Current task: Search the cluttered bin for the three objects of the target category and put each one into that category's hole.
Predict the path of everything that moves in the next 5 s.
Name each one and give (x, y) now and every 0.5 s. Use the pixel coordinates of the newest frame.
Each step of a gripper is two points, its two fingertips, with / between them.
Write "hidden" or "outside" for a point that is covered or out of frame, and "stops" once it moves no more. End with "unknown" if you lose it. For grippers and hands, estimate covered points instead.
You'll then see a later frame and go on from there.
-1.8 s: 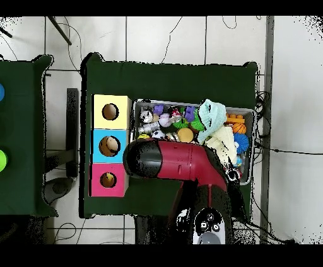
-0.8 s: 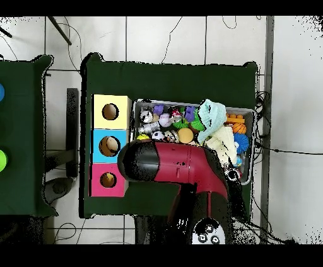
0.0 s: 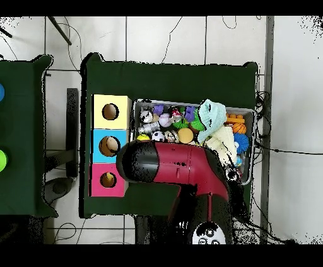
orange tiger toy: hidden hidden hidden (134, 176) (128, 180) (122, 182) (123, 179) (118, 180) (113, 181) stops
gripper: (166, 150)/(167, 150) (158, 155)/(158, 155) (144, 167)/(144, 167) (136, 176)/(137, 176) (128, 184)/(128, 184) (123, 186)/(123, 186) (125, 180)/(125, 180) (123, 181)/(124, 181) (114, 185)/(114, 185) (112, 182)/(112, 182) (114, 181)/(114, 181)

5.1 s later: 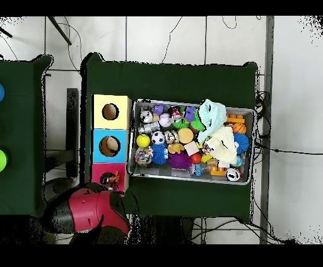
orange tiger toy: (113, 180) (111, 183) (109, 185) (109, 186) (109, 186) (109, 185) (106, 181) (107, 176) (108, 173) stops
gripper: (115, 182)/(115, 182) (113, 188)/(113, 188) (110, 189)/(110, 189) (109, 191)/(109, 191) (112, 192)/(112, 192) (111, 191)/(111, 191) (109, 188)/(109, 188) (109, 180)/(109, 180) (113, 175)/(113, 175) stops

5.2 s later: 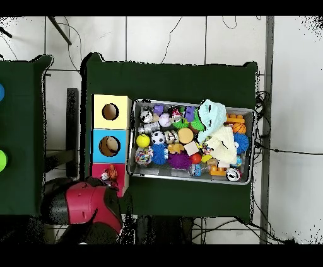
gripper: (116, 178)/(116, 178) (120, 183)/(120, 183) (121, 183)/(121, 183) (120, 183)/(120, 183) (115, 185)/(115, 185) (115, 185)/(115, 185) (110, 183)/(118, 185) (110, 182)/(119, 184) (110, 182)/(119, 184) (108, 182)/(116, 184) (114, 181)/(114, 181)

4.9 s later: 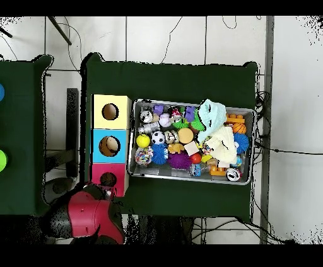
gripper: (113, 181)/(113, 181) (116, 179)/(116, 179) (131, 170)/(131, 170) (133, 170)/(137, 172) (142, 159)/(152, 161) (143, 159)/(152, 161) (149, 157)/(158, 159) (156, 153)/(166, 155) (158, 149)/(168, 151) (162, 147)/(171, 149) (167, 147)/(176, 149)

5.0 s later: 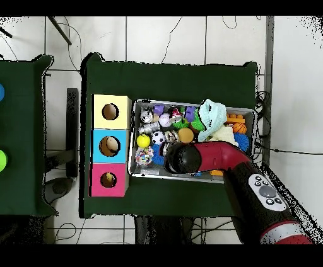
blue spiky ball: (159, 154) (159, 154) (159, 154) (159, 154) (159, 154) (157, 154) (156, 152) (156, 149) (157, 146) (157, 147) (155, 149)
small soccer ball: (158, 138) (158, 138) (158, 138) (158, 138) (158, 138) (158, 137) (158, 137) (159, 133) stops
crushed gold can: (172, 137) (172, 137) (172, 137) (172, 137) (172, 137) (172, 136) (172, 134) (173, 130) (174, 125) (174, 126) (172, 128)
gripper: (168, 148)/(177, 149) (171, 147)/(181, 149) (174, 150)/(183, 152) (173, 155)/(182, 156) (171, 156)/(180, 157) (166, 155)/(175, 155) (165, 149)/(174, 149) (167, 144)/(176, 144) (170, 136)/(173, 137) (171, 137)/(173, 138) (168, 139)/(170, 140)

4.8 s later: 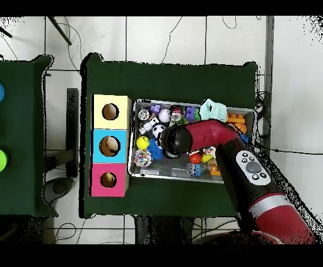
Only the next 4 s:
blue spiky ball: (155, 149) hidden hidden hidden hidden (161, 150) (162, 149) (163, 149) (164, 148)
purple spiky ball: (174, 150) hidden hidden (164, 148) stops
gripper: (169, 139)/(171, 139) (164, 141)/(166, 141) (161, 147)/(163, 147) (161, 151)/(163, 150) (158, 150)/(160, 150) (151, 150)/(159, 150) (151, 154)/(160, 153) (149, 155)/(159, 155) (155, 155)/(156, 155)

